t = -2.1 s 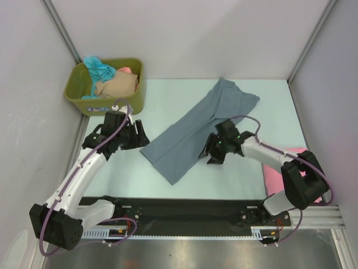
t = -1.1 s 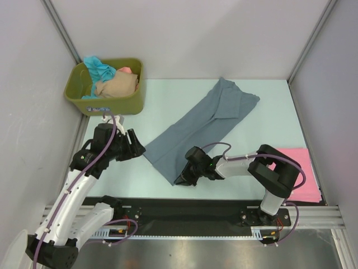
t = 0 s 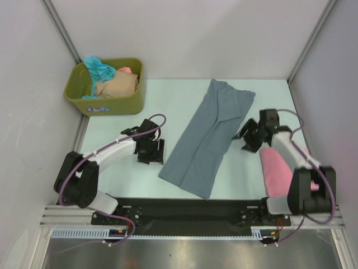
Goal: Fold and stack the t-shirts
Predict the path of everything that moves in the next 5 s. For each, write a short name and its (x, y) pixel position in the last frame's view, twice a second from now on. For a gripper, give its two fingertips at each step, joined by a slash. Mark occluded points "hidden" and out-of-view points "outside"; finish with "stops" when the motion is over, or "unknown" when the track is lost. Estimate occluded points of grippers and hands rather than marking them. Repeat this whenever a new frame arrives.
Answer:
robot's left gripper: (150, 163)/(163, 163) (158, 165)/(168, 166) (162, 168)/(167, 168) (164, 172)/(164, 172) (166, 182)/(166, 182) (156, 185)/(163, 183) (155, 179)/(165, 179) (157, 180)/(167, 180) (159, 183)/(168, 183) (163, 184)/(169, 184) (168, 187)/(169, 187)
robot's right gripper: (233, 139)/(242, 148) (247, 105)/(254, 111) (248, 96)/(254, 101) (244, 94)/(244, 94) (230, 87)/(230, 88) (229, 88)/(235, 93) (235, 123)/(243, 129) (220, 183)/(225, 185) (217, 192)/(222, 195) (215, 193)/(219, 196) (215, 193)/(218, 196)

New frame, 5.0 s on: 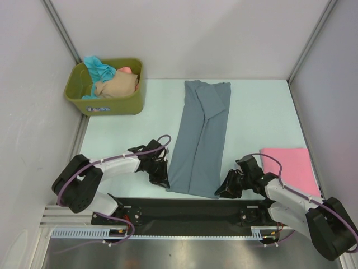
grey-blue t-shirt: (201, 140) (199, 145) (200, 136) (201, 127) (202, 123) stops
robot's left gripper: (169, 187)/(169, 187) (166, 193)/(166, 193) (179, 143)/(179, 143) (181, 127)/(181, 127) (181, 127)/(181, 127) (182, 121)/(182, 121) (170, 121)/(182, 118) (195, 126)/(200, 125) (194, 126)/(198, 125) (192, 122)/(197, 121) (183, 118)/(193, 116)
robot's right gripper: (215, 194)/(217, 195) (219, 199)/(219, 199) (223, 158)/(223, 158) (223, 133)/(223, 133) (225, 131)/(225, 131) (224, 125)/(224, 126) (229, 120)/(234, 123) (208, 127)/(210, 128) (203, 123)/(203, 123) (206, 118)/(206, 118) (220, 110)/(225, 113)

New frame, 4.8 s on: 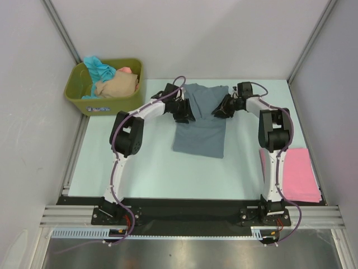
robot's left gripper: (188, 122)/(195, 120) (177, 114)/(188, 114) (176, 121)/(184, 120) (181, 119)/(181, 119) (180, 118)/(181, 118) (174, 120)/(179, 120) (183, 142)/(183, 142) (181, 146)/(182, 146) (181, 146)/(181, 146) (174, 151)/(175, 151) (165, 153)/(172, 153)
robot's right gripper: (213, 113)/(215, 115) (222, 115)/(228, 118) (221, 121)/(225, 123) (223, 122)/(224, 123) (224, 124)/(224, 124) (221, 118)/(229, 121) (192, 147)/(192, 147) (193, 155)/(193, 155) (215, 158)/(215, 158) (228, 158)/(228, 158) (223, 159)/(228, 162)

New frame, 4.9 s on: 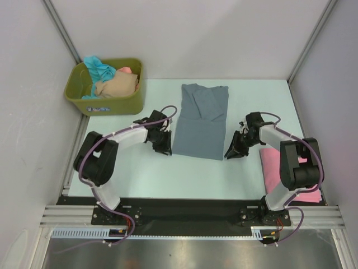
grey-blue t-shirt: (201, 123) (201, 123) (201, 123) (201, 123) (201, 123) (199, 129) (195, 147) (195, 138) (194, 130) (194, 125) (193, 119)
robot's left gripper: (169, 154)/(171, 154) (165, 157)/(175, 156) (168, 155)/(176, 152) (172, 154)/(178, 151) (175, 152)/(175, 152) (172, 163)/(172, 163) (170, 187)/(170, 187) (172, 156)/(172, 156) (171, 130)/(171, 130) (172, 113)/(172, 113) (171, 106)/(171, 106)
robot's right gripper: (225, 156)/(227, 158) (219, 159)/(224, 164) (218, 157)/(222, 162) (218, 156)/(222, 161) (220, 158)/(220, 158) (220, 166)/(220, 166) (224, 184)/(224, 184) (223, 155)/(223, 155) (218, 127)/(218, 127) (216, 112)/(216, 112) (213, 103)/(213, 103)

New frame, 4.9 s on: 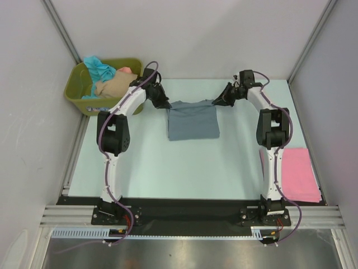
grey-blue t-shirt: (193, 120) (192, 115) (192, 111) (192, 111) (192, 110) (192, 110) (193, 110) (195, 110) (207, 106) stops
robot's left gripper: (171, 107)/(171, 107) (171, 100)/(171, 100) (171, 94)/(171, 94) (169, 94)/(172, 92) (171, 87)/(175, 86) (184, 96)/(185, 96) (181, 98)/(183, 98) (174, 94)/(175, 93) (173, 95)/(177, 92) (187, 91)/(199, 90) (186, 121)/(199, 124)
robot's right gripper: (214, 104)/(214, 104) (212, 96)/(212, 96) (213, 92)/(213, 92) (212, 92)/(212, 93) (220, 86)/(223, 90) (191, 95)/(191, 95) (196, 94)/(197, 94) (201, 92)/(201, 93) (215, 86)/(215, 88) (223, 83)/(227, 90) (228, 116)/(234, 125)

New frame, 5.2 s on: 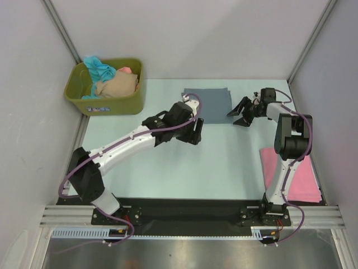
grey-blue t-shirt: (208, 106) (208, 108) (209, 110) (207, 114) (205, 116) (205, 116) (205, 116) (205, 114) (204, 113) (203, 113) (211, 116)
robot's left gripper: (187, 134)/(200, 139) (179, 133)/(193, 138) (177, 134)/(191, 139) (181, 145)/(194, 156) (198, 148)/(202, 160) (211, 141)/(212, 148) (212, 140)/(212, 140) (213, 128)/(213, 128) (212, 128)/(212, 128) (212, 125)/(212, 125) (210, 126)/(212, 129)
robot's right gripper: (228, 116)/(233, 123) (227, 117)/(231, 124) (221, 128)/(221, 128) (217, 136)/(224, 145) (244, 137)/(250, 147) (246, 134)/(252, 144) (242, 133)/(248, 144) (234, 127)/(240, 139) (220, 118)/(226, 132) (218, 113)/(223, 125) (224, 118)/(224, 118)

